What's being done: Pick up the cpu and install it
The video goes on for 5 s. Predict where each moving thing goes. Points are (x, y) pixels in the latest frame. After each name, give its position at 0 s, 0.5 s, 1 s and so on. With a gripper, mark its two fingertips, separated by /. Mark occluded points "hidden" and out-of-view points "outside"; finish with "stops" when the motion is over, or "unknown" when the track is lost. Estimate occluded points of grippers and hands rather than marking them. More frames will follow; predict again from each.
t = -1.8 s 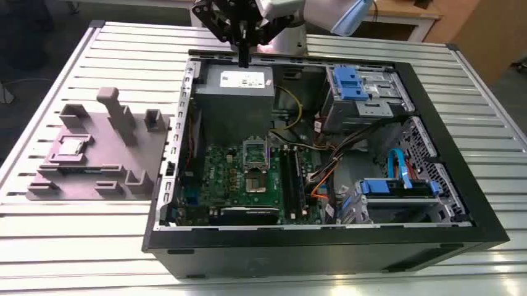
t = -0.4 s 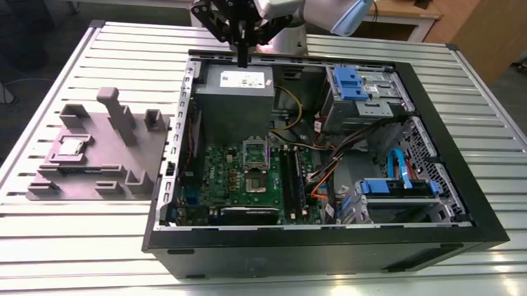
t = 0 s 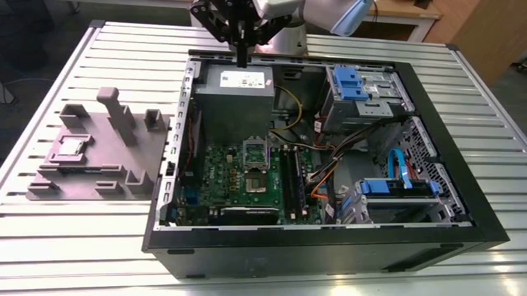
gripper: (243, 67)/(243, 67) (242, 67)/(242, 67) (242, 67)/(241, 67) (241, 67)/(241, 67) (237, 68)/(237, 68) (235, 69)/(235, 69) (234, 69)/(234, 69) (231, 69)/(230, 69) (228, 69)/(228, 69) (226, 69)/(226, 69) (224, 69)/(224, 69)

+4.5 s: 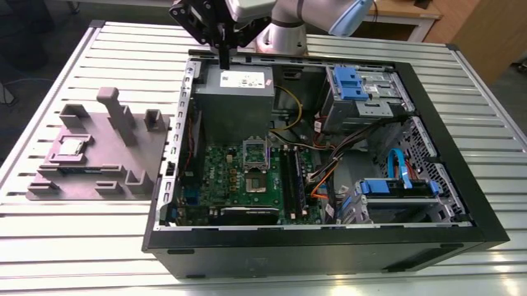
gripper: (226, 69)/(226, 69) (224, 69)/(224, 69) (222, 69)/(222, 69) (221, 69)/(221, 69) (220, 69)/(220, 69) (220, 69)/(220, 69) (219, 69)/(218, 69) stops

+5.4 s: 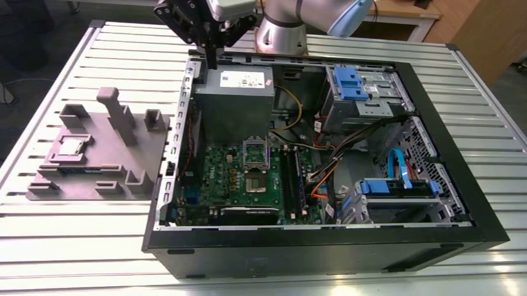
gripper: (214, 69)/(214, 69) (213, 69)/(213, 69) (213, 69)/(212, 69) (211, 69)/(211, 69) (211, 69)/(210, 69) (210, 69)/(209, 69) (209, 69)/(209, 69) (208, 69)/(208, 69) (207, 69)/(206, 69) (204, 69)/(204, 69) (202, 69)/(201, 69)

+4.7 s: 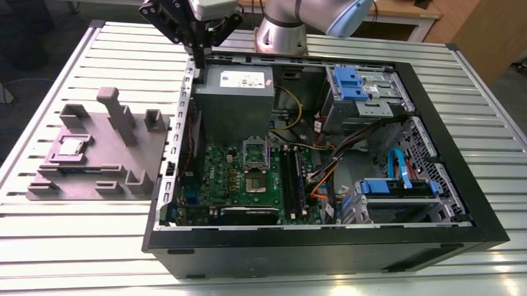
gripper: (203, 69)/(203, 69) (201, 69)/(201, 68) (200, 69)/(199, 68) (199, 69)/(198, 69) (197, 69)/(197, 69) (186, 69)/(186, 69) (184, 69)/(183, 69) (183, 69)/(182, 69) stops

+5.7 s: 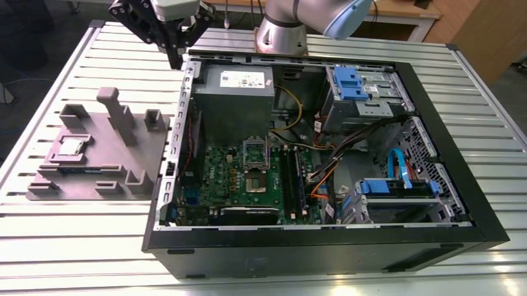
gripper: (179, 69)/(178, 69) (178, 69)/(178, 69) (177, 69)/(177, 69) (174, 69)/(173, 69) (170, 69)/(170, 69) (167, 69)/(166, 69) (165, 69)/(165, 69) (164, 69)/(163, 69) (162, 69)/(162, 69) stops

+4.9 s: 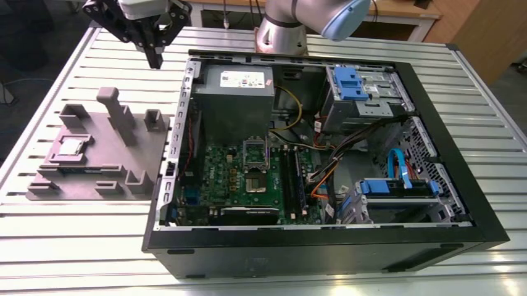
gripper: (158, 69)/(158, 69) (157, 69)/(157, 69) (157, 69)/(156, 69) (156, 69)/(155, 69) (155, 69)/(154, 69) (154, 69)/(154, 68) (153, 68)/(152, 68) (143, 68)/(142, 68) stops

